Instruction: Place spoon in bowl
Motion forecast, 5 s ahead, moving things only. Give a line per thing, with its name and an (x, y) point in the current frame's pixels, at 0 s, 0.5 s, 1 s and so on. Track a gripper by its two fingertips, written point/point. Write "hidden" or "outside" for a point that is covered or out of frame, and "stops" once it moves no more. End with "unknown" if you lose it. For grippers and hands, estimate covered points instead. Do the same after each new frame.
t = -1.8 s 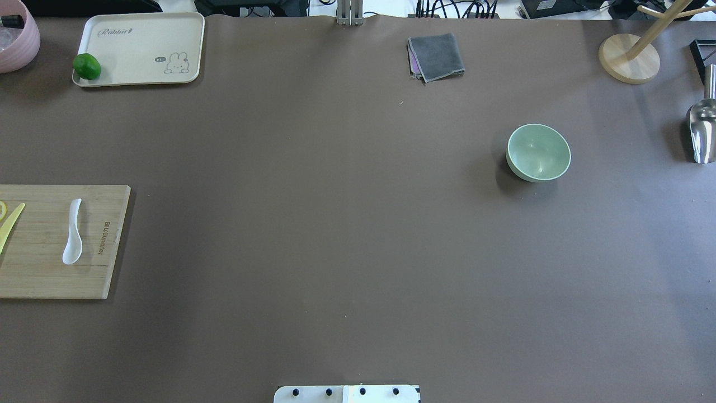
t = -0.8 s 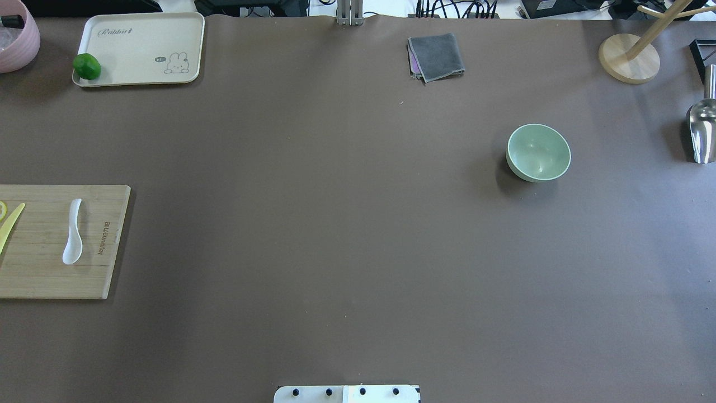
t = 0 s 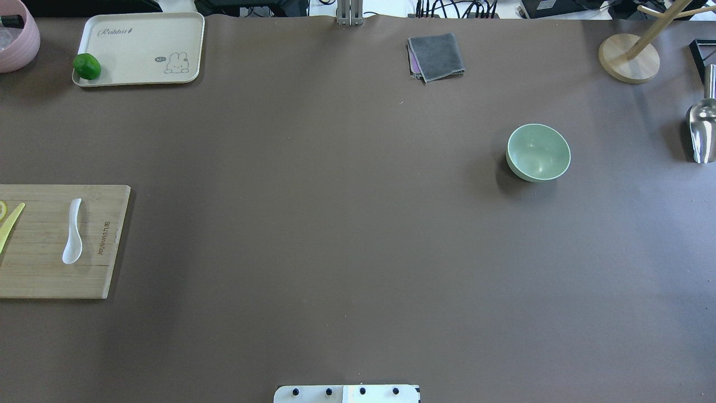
light green bowl: (538, 153) (538, 153) (538, 153) (535, 153) (523, 152) (440, 161) (351, 182) (339, 200) (345, 203) stops
robot's left gripper: outside outside outside outside outside outside outside outside outside/(32, 155) (46, 190)/(86, 186) (47, 204)/(83, 201)
robot's right gripper: outside (632, 136)/(670, 122) (549, 143)/(587, 142) (524, 151)/(559, 155) (510, 161)/(525, 163) (433, 166)/(435, 166) (356, 203)/(358, 204) (349, 188)/(367, 194) (428, 132)/(469, 136) (586, 113)/(628, 110) (672, 122)/(715, 120)

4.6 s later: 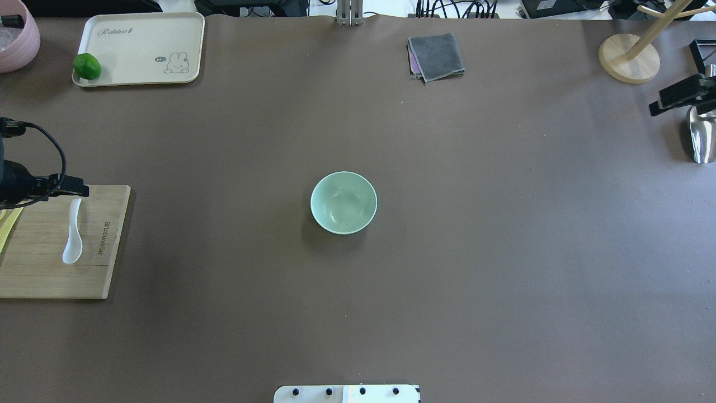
white ceramic spoon: (73, 233) (73, 233) (73, 233) (73, 233) (76, 233) (105, 221) (163, 202) (274, 196) (334, 195) stops
robot's left gripper: (47, 194)/(86, 190) (48, 205)/(83, 202) (54, 213)/(89, 210) (63, 218)/(91, 216) (72, 219)/(84, 218) (102, 208)/(108, 208) (205, 174)/(211, 172) (300, 169)/(306, 166) (313, 178)/(327, 171) (266, 181)/(308, 171) (98, 139)/(153, 146)
robot's right gripper: (608, 113)/(649, 110) (675, 123)/outside (680, 124)/outside (680, 125)/outside (679, 124)/outside (679, 123)/outside (682, 126)/outside (683, 128)/outside (684, 129)/outside (686, 130)/outside (695, 138)/outside

